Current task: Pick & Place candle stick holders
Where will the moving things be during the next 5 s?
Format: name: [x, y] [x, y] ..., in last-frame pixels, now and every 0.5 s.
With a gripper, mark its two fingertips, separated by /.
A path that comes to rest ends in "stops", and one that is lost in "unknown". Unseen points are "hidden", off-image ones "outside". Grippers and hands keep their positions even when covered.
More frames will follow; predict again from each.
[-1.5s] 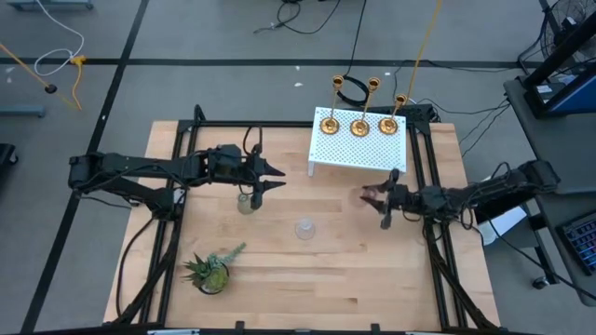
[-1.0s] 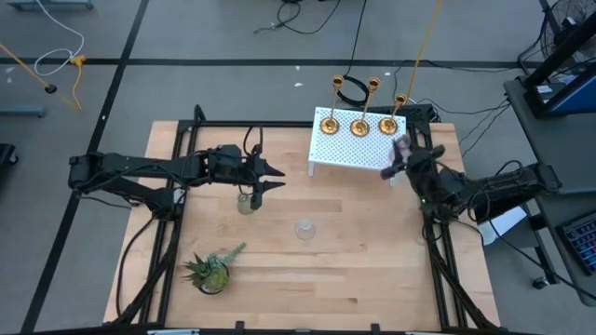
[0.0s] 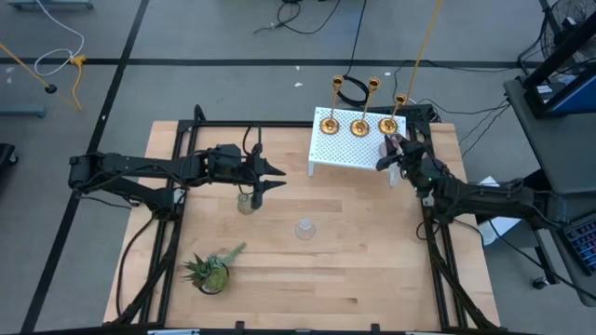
clear glass holder: [304, 228] [304, 228] [304, 228] [304, 228] [304, 228] [304, 228] [306, 228] [307, 227] [307, 220] [308, 215] [308, 215]
robot's left gripper: [286, 175]/[286, 182] [286, 175]/[286, 182] [285, 175]/[286, 182] [289, 185]/[289, 192] [298, 204]/[298, 211] [297, 223]/[295, 231] [307, 220]/[305, 236] [311, 218]/[308, 231] [311, 213]/[309, 221] [312, 206]/[309, 219] [315, 208]/[312, 220]
robot's right gripper: [386, 135]/[393, 132] [384, 135]/[398, 129] [385, 131]/[398, 124] [373, 153]/[379, 139] [356, 206]/[354, 191] [353, 210]/[350, 194] stops

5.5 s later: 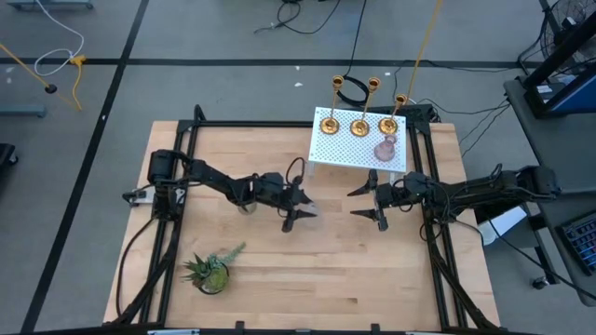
clear glass holder: [309, 210] [322, 189] [332, 152] [330, 147] [328, 143] stops
robot's left gripper: [318, 208]/[316, 215] [333, 187]/[332, 195] [339, 143]/[340, 153] [333, 136]/[335, 144] [330, 134]/[333, 146] [327, 128]/[331, 144] [293, 145]/[292, 164] [253, 177]/[253, 195] [245, 187]/[247, 203] [246, 189]/[249, 204] [243, 193]/[247, 206]

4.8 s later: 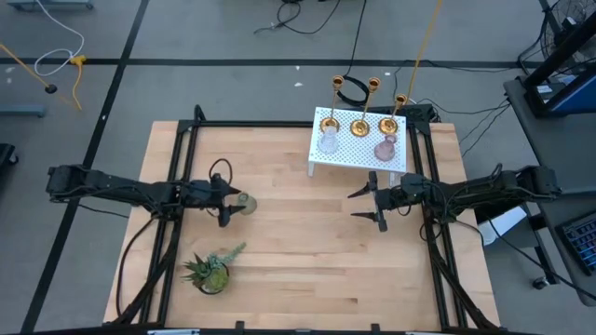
green glass holder: [246, 203] [246, 202] [246, 201] [245, 198] [246, 196] [249, 192] [263, 190] [283, 190] [289, 189] [302, 187] [336, 178]
robot's left gripper: [242, 193]/[246, 207] [242, 189]/[247, 201] [243, 188]/[248, 201] [245, 188]/[249, 199] [245, 188]/[248, 195] [249, 182]/[251, 189] [254, 180]/[256, 187] [286, 180]/[288, 189] [296, 178]/[298, 187] [304, 176]/[305, 186] [340, 164]/[343, 174]
robot's right gripper: [350, 212]/[347, 197] [350, 212]/[347, 197] [350, 212]/[347, 197] [350, 212]/[347, 197] [350, 212]/[347, 197] [348, 205]/[347, 189] [343, 199]/[343, 183] [342, 199]/[342, 184] [342, 199]/[342, 184] [355, 194]/[355, 178] [367, 188]/[368, 172]

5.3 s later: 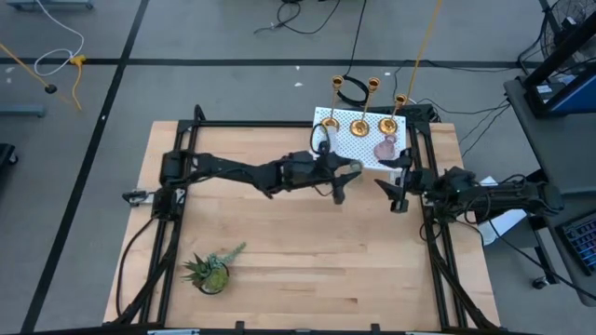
green glass holder: [353, 172] [353, 156] [353, 154] [354, 151] [355, 148] [358, 159] [357, 160] [342, 197] [343, 230] [341, 254] [334, 275]
robot's left gripper: [357, 161]/[361, 171] [357, 144]/[362, 153] [357, 141]/[362, 150] [357, 137]/[362, 146] [359, 135]/[364, 144] [364, 148]/[368, 157] [362, 146]/[366, 155] [360, 167]/[363, 176] [339, 190]/[340, 199] [340, 207]/[340, 217] [333, 221]/[331, 230]
robot's right gripper: [376, 178]/[379, 161] [379, 176]/[382, 159] [379, 176]/[382, 159] [380, 176]/[383, 159] [379, 176]/[383, 159] [368, 184]/[370, 169] [364, 184]/[368, 172] [364, 192]/[366, 178] [364, 209]/[365, 196] [369, 236]/[363, 222] [361, 251]/[355, 236]

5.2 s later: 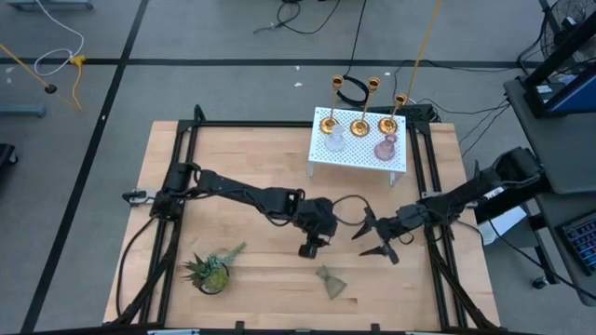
green glass holder: [332, 283] [318, 292] [314, 300] [325, 279] [333, 253] [332, 235] [333, 230] [333, 226] hidden hidden hidden
robot's left gripper: [332, 233]/[329, 242] [317, 270]/[312, 279] [311, 288]/[305, 297] [318, 268]/[313, 277] [323, 241]/[322, 251] [320, 227]/[319, 237] [307, 214]/[308, 224] [277, 188]/[281, 199] [270, 183]/[274, 195] stops
robot's right gripper: [359, 255]/[352, 240] [352, 268]/[345, 253] [341, 278]/[335, 261] [332, 291]/[326, 274] [325, 261]/[324, 245] [328, 244]/[329, 230] [334, 235]/[335, 221] [330, 231]/[331, 217] [336, 233]/[336, 219] stops

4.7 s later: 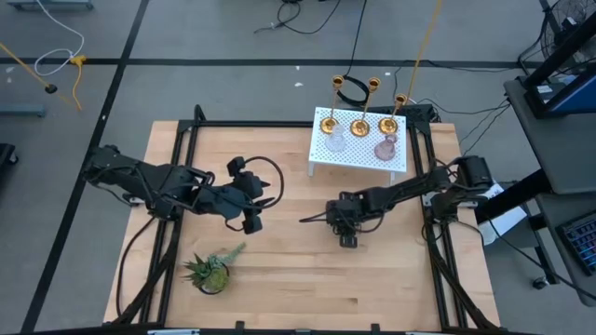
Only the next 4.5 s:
robot's left gripper: [270, 184]/[274, 196] [270, 189]/[273, 201] [268, 197]/[271, 209] [270, 198]/[272, 210] [270, 198]/[273, 210] [270, 198]/[273, 210] [270, 198]/[273, 210] [270, 198]/[273, 210] [256, 182]/[260, 195] [236, 178]/[240, 189]
robot's right gripper: [337, 230]/[337, 223] [335, 227]/[335, 219] [347, 164]/[353, 158] [350, 146]/[358, 142] [350, 139]/[357, 134] [349, 139]/[359, 133] [351, 140]/[362, 134] [358, 138]/[371, 132] [364, 153]/[377, 143] [374, 200]/[380, 186]

